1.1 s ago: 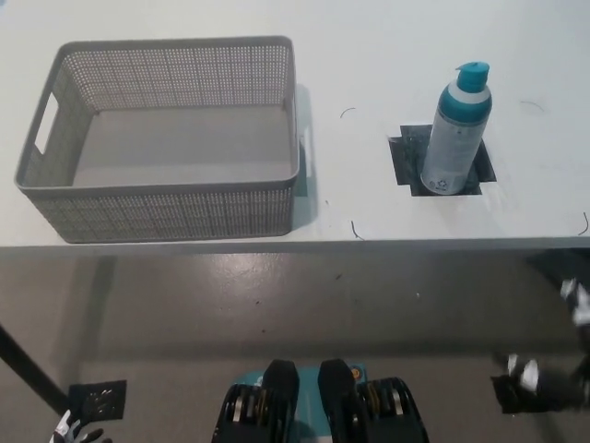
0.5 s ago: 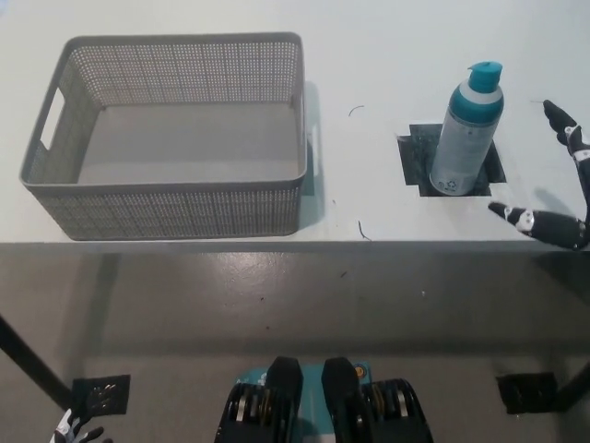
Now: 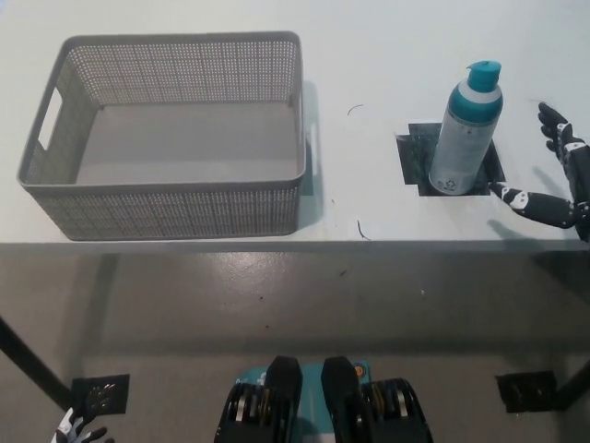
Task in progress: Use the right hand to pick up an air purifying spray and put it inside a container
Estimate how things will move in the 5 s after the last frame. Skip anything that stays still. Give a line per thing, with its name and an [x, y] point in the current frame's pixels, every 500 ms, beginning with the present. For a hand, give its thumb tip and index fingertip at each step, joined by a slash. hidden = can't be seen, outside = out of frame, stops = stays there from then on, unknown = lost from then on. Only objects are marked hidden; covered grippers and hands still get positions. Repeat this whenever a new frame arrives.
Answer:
teal and white spray can: [465, 130] [465, 130] [452, 126] [443, 113] [448, 66] [458, 2] [288, 0] [288, 61] [278, 65] [208, 155] [180, 177]
left robot hand: [111, 439]/[85, 399] [113, 436]/[88, 393] [103, 431]/[80, 389] [112, 426]/[89, 383] [117, 422]/[95, 379] [116, 422]/[94, 379] [120, 417]/[97, 374] [128, 415]/[104, 372] [132, 413]/[111, 368] [133, 415]/[112, 370] [133, 420]/[110, 376]
right robot hand: [490, 186]/[541, 103] [447, 185]/[495, 117] [430, 181]/[470, 127] [425, 128]/[461, 107] [448, 66]/[478, 61] [479, 0]/[508, 0] [309, 0]/[338, 0] [273, 38]/[305, 54] [260, 57]/[296, 58] [228, 98]/[251, 58] [274, 123]/[299, 57]

